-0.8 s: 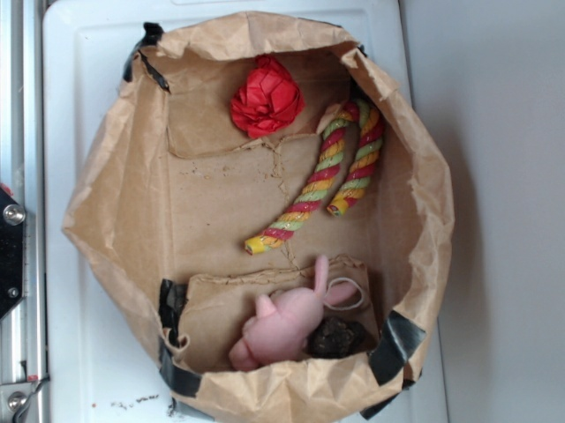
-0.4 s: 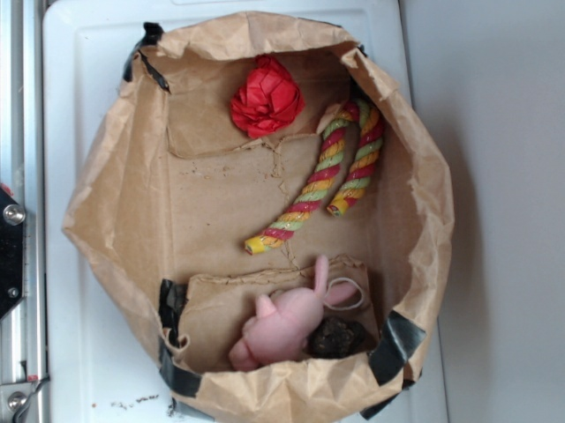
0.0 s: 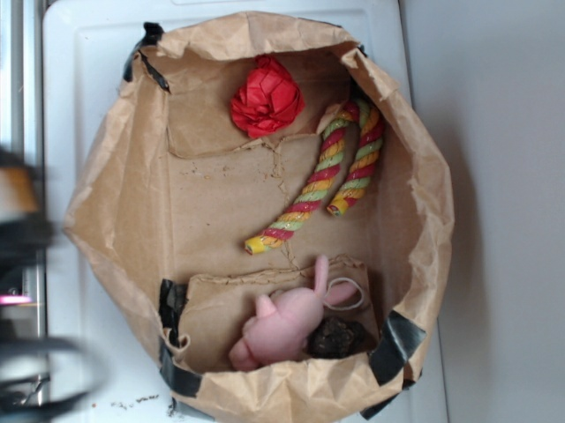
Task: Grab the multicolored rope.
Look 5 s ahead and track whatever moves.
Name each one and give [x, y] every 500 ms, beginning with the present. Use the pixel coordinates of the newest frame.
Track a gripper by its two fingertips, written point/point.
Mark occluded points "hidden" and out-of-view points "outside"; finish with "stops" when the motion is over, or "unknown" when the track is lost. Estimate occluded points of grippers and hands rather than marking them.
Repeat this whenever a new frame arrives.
black robot gripper: outside [320, 155]/[320, 247] [309, 135]/[309, 228] [304, 129]/[304, 220] [302, 130]/[302, 220] [316, 137]/[316, 222] [330, 143]/[330, 224] [341, 139]/[341, 216] [350, 133]/[348, 207] [345, 141]/[339, 210] [342, 147]/[332, 211]

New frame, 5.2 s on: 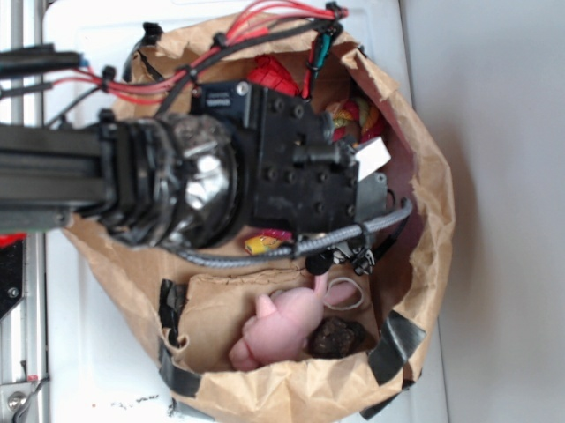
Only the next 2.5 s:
multicolored twisted rope: [328, 173] [327, 174] [322, 179] [317, 184] [301, 190] [269, 198]
black robot gripper: [343, 150]/[330, 211] [335, 159]/[321, 206] [323, 162]/[315, 202] [312, 166]/[310, 198] [285, 171]/[286, 200] [235, 179]/[235, 210]

